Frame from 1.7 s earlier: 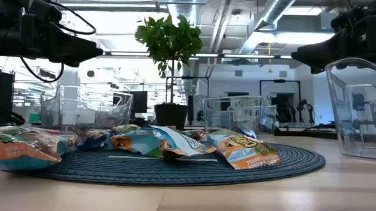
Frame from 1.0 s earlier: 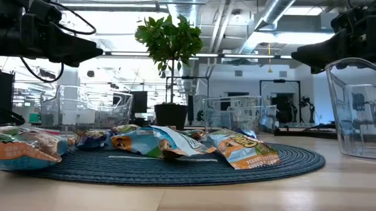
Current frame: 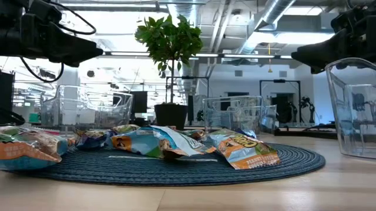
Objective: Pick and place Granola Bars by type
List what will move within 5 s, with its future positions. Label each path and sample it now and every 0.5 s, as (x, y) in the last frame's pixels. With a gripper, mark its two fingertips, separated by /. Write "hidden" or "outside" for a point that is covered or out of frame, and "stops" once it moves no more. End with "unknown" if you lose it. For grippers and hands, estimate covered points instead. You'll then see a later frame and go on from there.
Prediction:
robot's left gripper: (102, 51)/(95, 46) (102, 51)/(95, 46) (102, 51)/(95, 46) (102, 51)/(95, 46) (102, 51)/(95, 46) (102, 48)/(94, 40) (102, 58)/(102, 50) (103, 53)/(99, 43) outside outside outside
robot's right gripper: (296, 52)/(291, 56) (296, 52)/(291, 56) (296, 52)/(291, 56) (296, 52)/(291, 56) (296, 52)/(291, 56) (296, 37)/(291, 45) (296, 33)/(291, 39) outside outside outside outside

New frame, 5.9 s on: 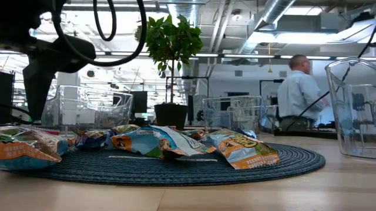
red and blue granola bar: (32, 134) (32, 134) (31, 135) (29, 136) (16, 135) (33, 86) (85, 56) (95, 63) (92, 77) (84, 97) (72, 124)
orange and blue granola bar: (28, 149) (28, 149) (28, 150) (27, 151) (35, 151) stops
robot's left gripper: (35, 119)/outside (37, 129)/outside (36, 132)/outside (30, 141)/outside (13, 144)/outside (40, 101)/(26, 101) (94, 56)/(90, 59) (97, 49)/(96, 52) (85, 73)/(84, 75) (89, 76)/(86, 83) (99, 56)/(96, 64)
robot's right gripper: outside outside outside outside outside outside outside (238, 10)/(229, 14) (226, 19)/(219, 22) (226, 18)/(218, 22) (208, 22)/(203, 28)

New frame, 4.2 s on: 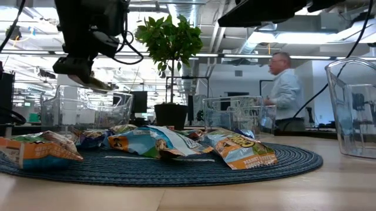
red and blue granola bar: (91, 83) (79, 110) (69, 130) stops
orange peanut butter granola bar: (240, 149) (240, 149) (240, 149) (240, 149) (240, 149) (240, 149) (241, 149) (243, 149) (245, 148) (240, 145) (218, 95)
robot's left gripper: (87, 78)/(86, 81) (87, 70)/(84, 78) (105, 34)/(101, 40) outside/(71, 3) (68, 4)/(65, 13) stops
robot's right gripper: (226, 19)/(219, 22) (223, 16)/(217, 21) (185, 9)/(183, 18) (166, 36)/(171, 45) (204, 71)/(215, 78) (212, 103)/(226, 109) (207, 102)/(229, 109) (202, 135)/(227, 137) (222, 152)/(241, 150) (228, 151)/(235, 149) (196, 94)/(202, 96)

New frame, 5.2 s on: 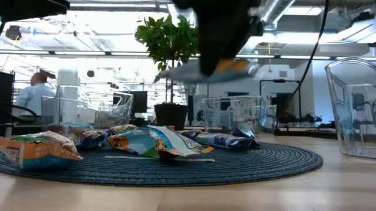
orange peanut butter granola bar: (209, 72) (233, 53) (258, 35) (267, 41) (250, 84) (234, 126) (228, 141) (235, 142) (235, 141) (230, 126) (222, 101)
purple and blue granola bar: (224, 141) (224, 141) (224, 141) (224, 141) (224, 141) (224, 141) (224, 141) hidden hidden hidden (232, 140)
orange and blue granola bar: (38, 151) (38, 151) (38, 151) (38, 151) (38, 151) (38, 151) (39, 151) (43, 151) stops
robot's left gripper: (69, 6)/(66, 11) (69, 6)/(66, 11) (78, 15)/(77, 21) (85, 21)/(85, 28) stops
robot's right gripper: (212, 70)/(217, 72) (284, 11)/(286, 16) outside (228, 44)/(229, 45) (209, 102)/(209, 102) (213, 110)/(214, 110) (204, 119)/(217, 112) (222, 153)/(234, 137) (227, 148)/(234, 138) (231, 142)/(232, 140) (221, 98)/(222, 97)

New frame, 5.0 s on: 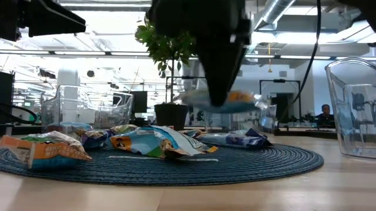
orange peanut butter granola bar: (222, 101) (231, 35) (247, 2) hidden (355, 14) hidden (364, 135) stops
robot's left gripper: (85, 23)/(85, 30) (85, 23)/(85, 30) (85, 23)/(85, 30) (85, 23)/(85, 30) (87, 25)/(88, 32) (88, 26)/(89, 33) (88, 26)/(89, 32) (92, 31)/(94, 38) (92, 48)/(89, 55) (103, 42)/(84, 47) (117, 49)/(97, 56)
robot's right gripper: (221, 98)/(222, 97) (229, 34)/(230, 35) outside/(244, 0) outside outside outside (346, 41)/(348, 45) (218, 41)/(224, 48) (213, 53)/(217, 56) (226, 99)/(230, 100) (206, 110)/(215, 113)

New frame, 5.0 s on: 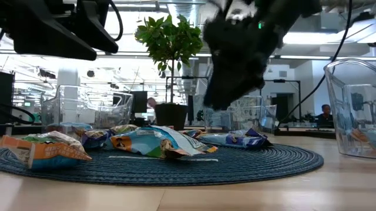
purple and blue granola bar: (232, 140) (243, 136) (241, 125) (234, 112) (235, 103) (238, 95) (241, 87) (238, 102) (235, 116) (234, 124) (234, 124)
orange and blue granola bar: (45, 151) (38, 151) (32, 151) (26, 151) (25, 151) (25, 151) (25, 151) (25, 151) (25, 151) (25, 151) (40, 151)
robot's left gripper: (117, 49)/(97, 56) (116, 53)/(96, 61) (116, 53)/(97, 61) (116, 53)/(97, 61) (116, 53)/(97, 61) (117, 53)/(99, 61) (116, 55)/(98, 64) (116, 55)/(98, 64) (112, 58)/(89, 64) (134, 103)/(117, 113) (142, 137)/(125, 146)
robot's right gripper: (206, 110)/(215, 113) (217, 143)/(227, 144) (224, 144)/(228, 144) (214, 123)/(216, 123) (220, 73)/(221, 73) (233, 79)/(234, 78) (233, 93)/(236, 92) (231, 92)/(239, 87) (230, 62)/(237, 56) outside outside

